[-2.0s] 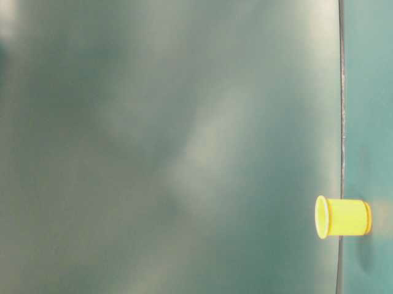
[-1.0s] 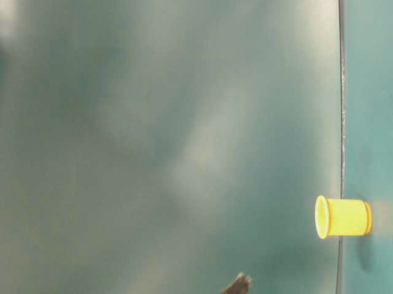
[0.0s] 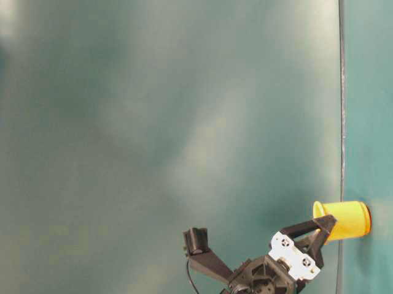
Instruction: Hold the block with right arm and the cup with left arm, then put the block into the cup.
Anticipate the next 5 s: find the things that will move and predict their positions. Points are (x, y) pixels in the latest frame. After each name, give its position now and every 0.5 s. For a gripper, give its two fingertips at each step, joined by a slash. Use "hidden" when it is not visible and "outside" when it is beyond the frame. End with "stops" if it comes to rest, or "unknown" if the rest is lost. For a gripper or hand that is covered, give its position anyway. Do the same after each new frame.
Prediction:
yellow plastic cup: (341, 221) (343, 221) (346, 219) (347, 206) (343, 190) (339, 173) (338, 118) (334, 84) (330, 78) (330, 78) (333, 80)
right gripper: (333, 217)/(322, 215) (318, 222)/(311, 218) (312, 222)/(306, 218) (340, 206)/(327, 205) (343, 186)/(331, 188) (346, 166)/(335, 170) (350, 108)/(338, 118) (346, 71)/(334, 85) (341, 64)/(329, 78) (342, 65)/(330, 79) (345, 67)/(332, 81)

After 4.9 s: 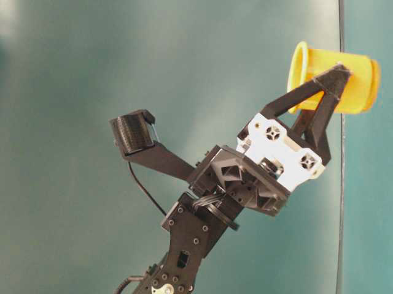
yellow plastic cup: (333, 80) (333, 81) (335, 82) (333, 80) (323, 75) (318, 77) stops
orange block: hidden hidden hidden (234, 72) (223, 84) (227, 80) hidden hidden hidden hidden hidden
left gripper: outside outside outside (231, 79)/(236, 73) (221, 91)/(226, 85) (224, 89)/(230, 83) (224, 89)/(232, 81) stops
right gripper: (345, 67)/(332, 81) (345, 67)/(333, 81) (347, 69)/(335, 83) (345, 67)/(332, 81) (333, 61)/(322, 76) (328, 62)/(316, 76) stops

